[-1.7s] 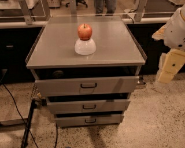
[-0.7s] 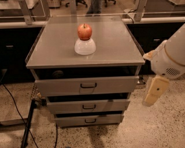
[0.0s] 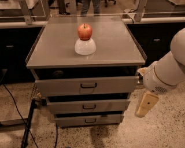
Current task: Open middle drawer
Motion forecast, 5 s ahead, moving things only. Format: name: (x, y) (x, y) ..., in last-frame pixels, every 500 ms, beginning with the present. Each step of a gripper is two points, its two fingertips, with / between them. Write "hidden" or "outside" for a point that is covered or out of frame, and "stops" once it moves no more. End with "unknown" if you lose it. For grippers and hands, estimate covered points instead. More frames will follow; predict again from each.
robot gripper: (138, 70)/(138, 116) (132, 79)/(133, 123) (127, 88)/(128, 130) (120, 97)/(121, 137) (116, 102)/(117, 139) (114, 104)/(114, 140) (111, 105)/(111, 140) (109, 105)/(109, 139) (107, 105)/(107, 137) (104, 102)/(104, 132) (101, 100)/(101, 128)

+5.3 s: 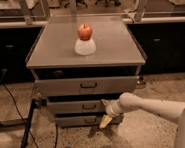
gray drawer with black handle: (88, 106) (88, 106) (88, 106) (88, 106) (88, 106) (88, 107) (88, 107) (89, 109) (89, 112) (89, 114) (89, 115)
robot gripper: (101, 100)/(101, 127) (103, 98)/(102, 125) (105, 95)/(104, 122) (105, 95)/(104, 121) (106, 95)/(104, 121) (106, 96)/(104, 121) (106, 97)/(105, 122) (106, 100)/(107, 125) (106, 105)/(108, 129) (107, 107)/(109, 131) (109, 109)/(111, 132)

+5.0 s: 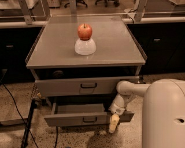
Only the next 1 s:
gray drawer with black handle: (89, 115) (89, 117) (89, 120)
robot gripper: (109, 109)/(111, 132) (111, 113)/(115, 135) (112, 118)/(117, 137)

